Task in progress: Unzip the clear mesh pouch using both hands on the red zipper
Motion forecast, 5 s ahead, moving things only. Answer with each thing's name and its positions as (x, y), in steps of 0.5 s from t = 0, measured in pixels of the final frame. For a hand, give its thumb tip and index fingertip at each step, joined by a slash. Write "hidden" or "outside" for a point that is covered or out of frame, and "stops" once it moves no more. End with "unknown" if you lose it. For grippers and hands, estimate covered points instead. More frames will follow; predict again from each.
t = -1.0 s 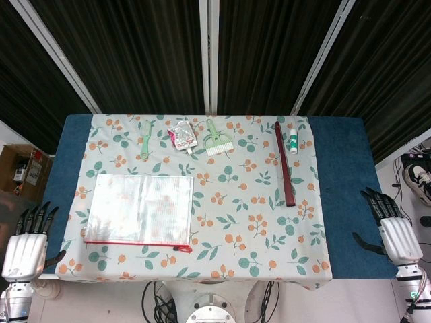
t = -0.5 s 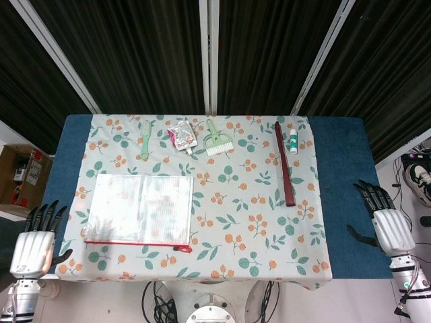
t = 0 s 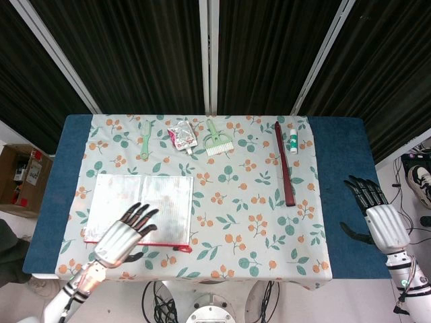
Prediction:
clear mesh pouch with red zipper: (141, 209) (141, 209) (141, 209) (141, 209) (141, 209) (140, 209) (137, 207) (133, 204) stops
left robot hand: (142, 254)/(156, 227) (183, 259)/(197, 242) (181, 257)/(188, 245) (181, 254)/(187, 246) (183, 251)/(187, 246) (178, 246)/(181, 241) (167, 237)/(167, 232) (167, 231)/(165, 227) (164, 225)/(161, 222) (164, 224)/(161, 221) (160, 224)/(158, 221)
right robot hand: (341, 223)/(344, 181) (341, 224)/(345, 182) (343, 224)/(347, 182) (343, 224)/(348, 182) (343, 223)/(347, 181) (338, 220)/(341, 178) (306, 212)/(300, 171) (235, 215)/(212, 188) (190, 219)/(170, 201) (176, 223)/(162, 209) (166, 221)/(162, 217)

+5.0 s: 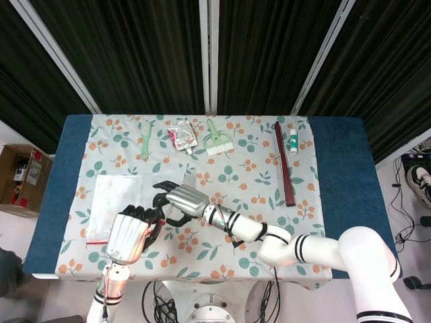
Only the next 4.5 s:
clear mesh pouch with red zipper: (133, 203) (137, 201) (156, 194) (169, 192) (183, 189) (196, 186) (202, 189) (207, 195) (210, 199) (210, 199)
left robot hand: (160, 224)/(158, 221) (156, 223)/(153, 220) (166, 224)/(164, 221) (170, 227)/(169, 223) (162, 228)/(161, 224) (147, 226)/(146, 222) (139, 226)/(138, 221) (133, 229)/(133, 201) (100, 222)/(94, 189) (69, 242)/(57, 210)
right robot hand: (166, 221)/(162, 217) (166, 207)/(164, 205) (186, 197)/(183, 193) (201, 194)/(198, 191) (218, 192)/(215, 189) (236, 190)/(233, 186) (244, 194)/(240, 191) (249, 220)/(233, 191) (273, 219)/(263, 184) (339, 222)/(345, 183)

